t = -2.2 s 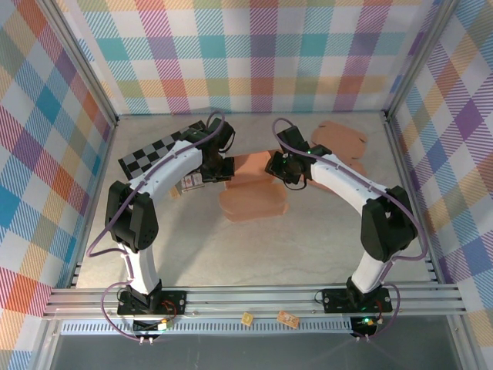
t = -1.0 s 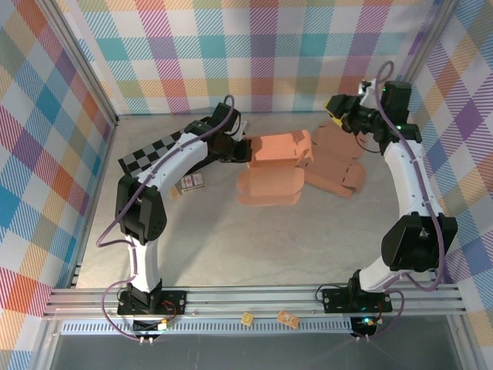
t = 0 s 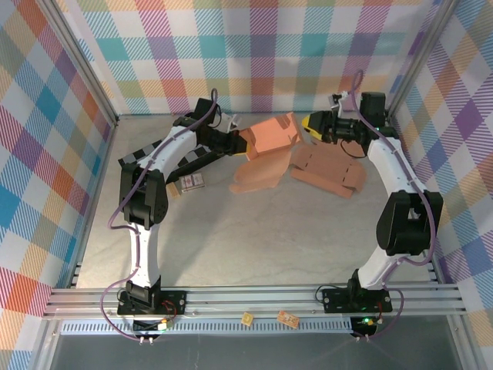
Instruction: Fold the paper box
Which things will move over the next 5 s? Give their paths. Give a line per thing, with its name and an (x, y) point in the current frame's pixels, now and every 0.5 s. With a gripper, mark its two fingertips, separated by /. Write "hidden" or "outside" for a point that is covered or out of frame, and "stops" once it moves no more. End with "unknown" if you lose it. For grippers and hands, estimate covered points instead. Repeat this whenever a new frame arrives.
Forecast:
salmon pink paper box: (268, 152) (267, 153) (269, 155) (272, 157) (277, 161) (280, 165) (280, 169) (280, 178) (279, 188) stops
robot's left gripper: (249, 152)/(250, 152) (250, 152)/(250, 152) (252, 156)/(252, 156) (254, 158)/(254, 158) (254, 163)/(255, 163) (259, 167)/(259, 166) (260, 167)/(260, 167) (261, 168)/(261, 168) (261, 185)/(263, 185) (258, 186)/(261, 185) (260, 181)/(261, 181)
robot's right gripper: (301, 124)/(304, 129) (292, 129)/(296, 133) (287, 134)/(294, 136) (284, 138)/(293, 138) (293, 142)/(295, 141) (299, 143)/(300, 142) (299, 145)/(303, 143) (303, 145)/(304, 145) (302, 170)/(303, 169) (299, 171)/(300, 171) (298, 173)/(299, 173)

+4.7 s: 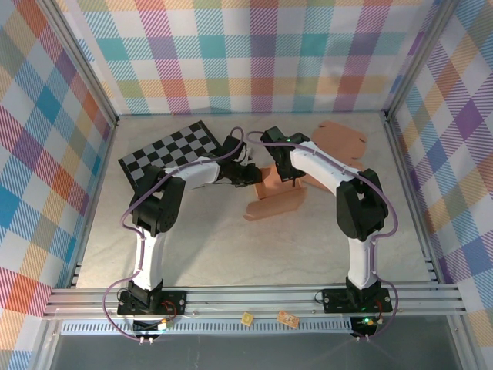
robot's left gripper: (258, 182)/(262, 181) (260, 182)/(261, 181) (255, 185)/(261, 184) (252, 194)/(260, 191) (257, 197)/(263, 196) (258, 199)/(259, 199) (250, 182)/(262, 180) (247, 183)/(257, 181) (251, 181)/(256, 181) (253, 182)/(253, 182) (245, 173)/(256, 171)
robot's right gripper: (298, 172)/(299, 172) (298, 173)/(299, 173) (298, 175)/(299, 175) (299, 176)/(300, 176) (299, 176)/(300, 176) (297, 177)/(298, 177) (296, 177)/(297, 177) (295, 177)/(296, 177) (294, 178)/(295, 178) (293, 179)/(294, 179) (290, 178)/(291, 178)

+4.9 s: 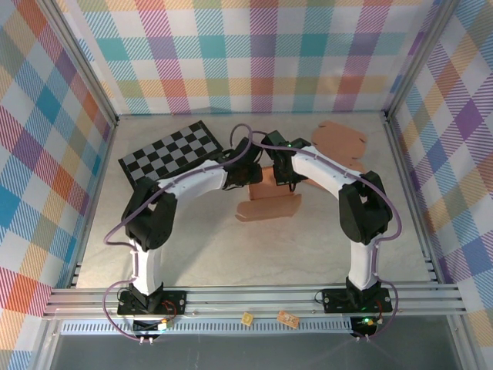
salmon pink paper box: (270, 192) (263, 190) (253, 174) (256, 179) (258, 185) (260, 189) (260, 189) (259, 188) (262, 192) (258, 196) (253, 195)
robot's left gripper: (246, 177)/(257, 176) (231, 168)/(242, 165) (210, 157)/(222, 154) (206, 151)/(218, 147) (211, 162)/(224, 159) (219, 176)/(235, 171) (227, 175)/(236, 172) (235, 169)/(235, 169) (254, 168)/(254, 169) (253, 167)/(253, 167) (254, 168)/(257, 174)
robot's right gripper: (291, 178)/(292, 178) (284, 174)/(285, 174) (281, 183)/(282, 184) (277, 208)/(277, 208) (272, 209)/(273, 216) (272, 201)/(274, 212) (280, 183)/(283, 195) (290, 172)/(296, 179) (289, 172)/(298, 177) (297, 184)/(307, 189) (296, 190)/(306, 196)

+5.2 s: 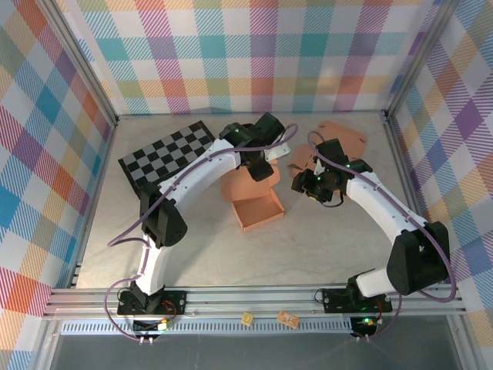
salmon pink paper box: (253, 194) (253, 193) (253, 193) (253, 193) (254, 191) (255, 186) (257, 183) (258, 181) stops
robot's left gripper: (255, 158)/(263, 172) (209, 162)/(229, 168) (208, 194)/(226, 196) (215, 193)/(228, 194) (225, 195)/(227, 195) (230, 182)/(231, 182) (232, 172)/(233, 172) stops
robot's right gripper: (295, 189)/(307, 194) (284, 173)/(299, 174) (273, 175)/(285, 169) (270, 172)/(281, 166) (269, 172)/(279, 167) (271, 171)/(283, 169) (289, 151)/(301, 159) (287, 149)/(294, 160) (283, 163)/(289, 173) (290, 150)/(298, 164) (285, 155)/(291, 167)

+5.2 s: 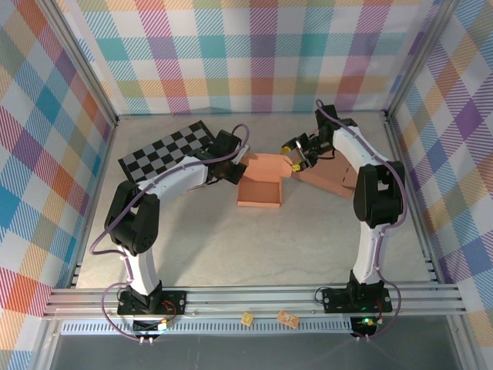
salmon pink paper box: (262, 180) (261, 182) (261, 184) (259, 185) (261, 184) (261, 183) (260, 186) (259, 190) (259, 196) (258, 201) (258, 204)
robot's left gripper: (237, 172)/(237, 172) (238, 170)/(238, 170) (240, 171)/(241, 172) (240, 173)/(240, 173) (240, 173)/(240, 173) (241, 173)/(241, 173) (242, 174)/(246, 175) (242, 181)/(247, 181) (241, 193)/(246, 193) (240, 200)/(245, 199) (239, 205)/(245, 204)
robot's right gripper: (282, 155)/(289, 166) (278, 164)/(285, 176) (276, 162)/(281, 175) (280, 168)/(286, 181) (280, 170)/(286, 184) (278, 168)/(282, 181) (276, 171)/(281, 182) (277, 178)/(282, 186) (277, 182)/(282, 189) (278, 189)/(284, 194) (280, 192)/(285, 197)

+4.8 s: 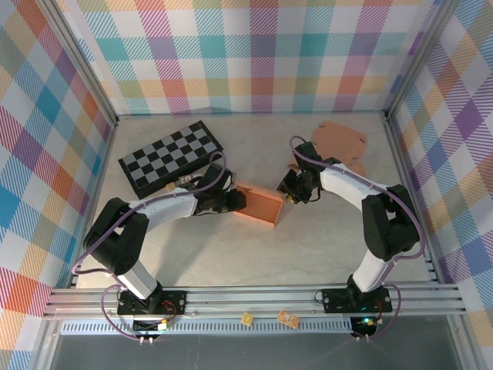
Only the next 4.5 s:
salmon pink paper box: (258, 203) (258, 204) (258, 204) (256, 205) (254, 206) (251, 208) (250, 208) stops
robot's left gripper: (238, 205)/(245, 204) (240, 205)/(245, 203) (240, 205)/(244, 204) (240, 206)/(245, 204) (242, 200)/(247, 199) (241, 204)/(249, 203) (238, 209)/(249, 206) (235, 203)/(247, 198) (205, 175)/(216, 167) (221, 191)/(232, 184)
robot's right gripper: (280, 193)/(286, 197) (280, 191)/(286, 196) (277, 187)/(287, 196) (273, 194)/(282, 202) (271, 191)/(278, 199) (270, 194)/(275, 199) (269, 198)/(274, 202) (269, 196)/(273, 201) stops

